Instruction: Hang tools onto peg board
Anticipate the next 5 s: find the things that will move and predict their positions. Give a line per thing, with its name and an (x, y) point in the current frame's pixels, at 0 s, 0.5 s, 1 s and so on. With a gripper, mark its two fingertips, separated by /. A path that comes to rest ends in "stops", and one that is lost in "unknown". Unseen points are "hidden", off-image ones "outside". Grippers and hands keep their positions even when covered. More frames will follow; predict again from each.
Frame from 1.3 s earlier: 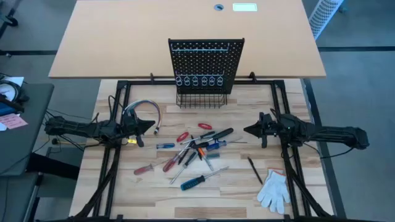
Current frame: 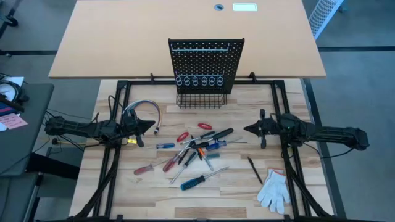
small gray-teal tool: (214, 155) (214, 155) (214, 155) (214, 155) (214, 155) (214, 155) (214, 155) (208, 146) (202, 138) hidden hidden
robot's right gripper: (244, 129)/(244, 129) (244, 124)/(244, 124) (254, 118)/(253, 118) (245, 146)/(244, 146) (215, 151)/(214, 146) (215, 161)/(214, 153) (214, 159)/(213, 152) (213, 157)/(213, 155) (207, 120)/(208, 118) (208, 102)/(209, 100) (209, 102)/(210, 98)

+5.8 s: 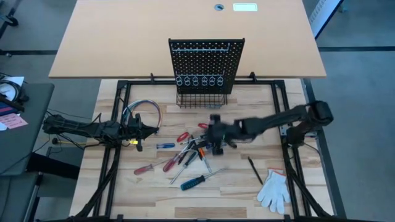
orange and gray pen-shaped tool: (205, 160) (205, 158) (205, 157) (206, 155) hidden hidden hidden (214, 100) stops
robot's right gripper: (203, 138)/(203, 131) (206, 170)/(208, 161) (211, 164)/(212, 160) (213, 155)/(213, 155) (210, 110)/(210, 109) (207, 101)/(207, 99) (205, 100)/(206, 94) (212, 121)/(212, 114) (235, 142)/(239, 135) (233, 108)/(233, 108) (231, 102)/(231, 102)

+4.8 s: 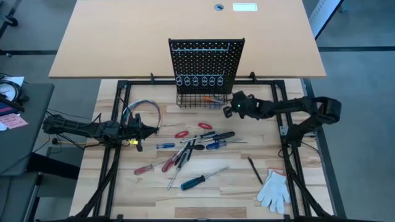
black pen: (255, 170) (255, 170) (255, 170) (255, 170) (255, 170) hidden hidden hidden (201, 136) (202, 141) (202, 142)
robot's left gripper: (158, 130)/(158, 130) (158, 130)/(158, 130) (158, 130)/(158, 130) (158, 130)/(158, 130) (158, 130)/(158, 130) (158, 130)/(158, 130) (158, 130)/(158, 130) (158, 136)/(158, 136) (174, 138)/(174, 142) (206, 138)/(206, 148) (209, 144)/(209, 148)
robot's right gripper: (231, 103)/(231, 103) (229, 105)/(229, 105) (223, 104)/(223, 104) (230, 103)/(230, 103) (238, 149)/(238, 149) (250, 164)/(255, 158) (250, 160)/(251, 159) (222, 143)/(222, 142) (206, 135)/(206, 134) (207, 141)/(207, 140) (206, 142)/(206, 141)

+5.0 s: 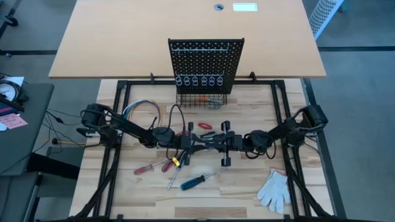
black pen: (202, 142) (200, 138) (197, 137) (197, 137) (197, 133) (200, 115) (202, 97) (205, 101) (207, 104) stops
robot's left gripper: (209, 144)/(209, 148) (203, 138)/(203, 139) (191, 133)/(191, 134) (191, 133)/(191, 134) (190, 131)/(190, 134) (173, 119)/(175, 123) (172, 118)/(174, 123) (172, 118)/(174, 122) (173, 118)/(174, 123) (172, 118)/(174, 123) (168, 128)/(170, 133)
robot's right gripper: (206, 142)/(206, 141) (205, 141)/(205, 137) (205, 140)/(207, 130) (199, 136)/(201, 131) (201, 134)/(201, 133) (208, 114)/(208, 113) (210, 97)/(210, 97) (210, 97)/(211, 96) (212, 99)/(216, 93) (216, 105)/(220, 95) (213, 148)/(213, 136)

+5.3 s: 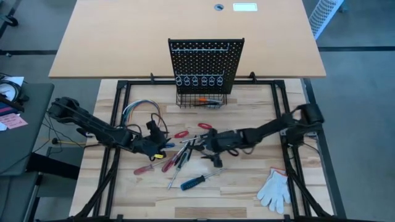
black pen: (192, 148) (192, 148) (192, 149) (193, 147) (195, 147) (196, 146) (197, 146) (196, 146) (196, 146) (197, 146) (202, 150)
translucent blue-handled screwdriver: hidden hidden hidden hidden hidden hidden hidden (222, 142) (222, 142) hidden (217, 149)
robot's right gripper: (201, 157)/(200, 145) (198, 163)/(196, 153) (193, 155)/(192, 144) (194, 160)/(193, 155) (209, 157)/(209, 154) (211, 159)/(211, 155) (208, 152)/(211, 145) (210, 152)/(212, 146) (206, 152)/(208, 146) (201, 150)/(202, 145) (205, 153)/(205, 152)

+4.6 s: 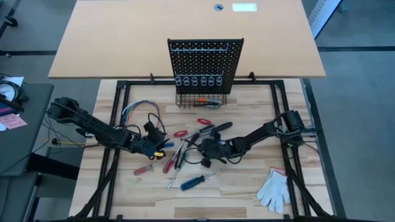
black pen: (197, 146) (204, 151) (218, 145) (217, 129) (208, 114) (205, 109) (202, 103) stops
robot's right gripper: (202, 150)/(203, 146) (206, 154)/(206, 153) (222, 150)/(222, 150) (217, 126)/(217, 125) (206, 101)/(207, 100) (206, 100)/(207, 94) (210, 104)/(212, 96) (202, 131)/(202, 123) (184, 163)/(182, 156) (174, 162)/(175, 155) (175, 169)/(175, 164)

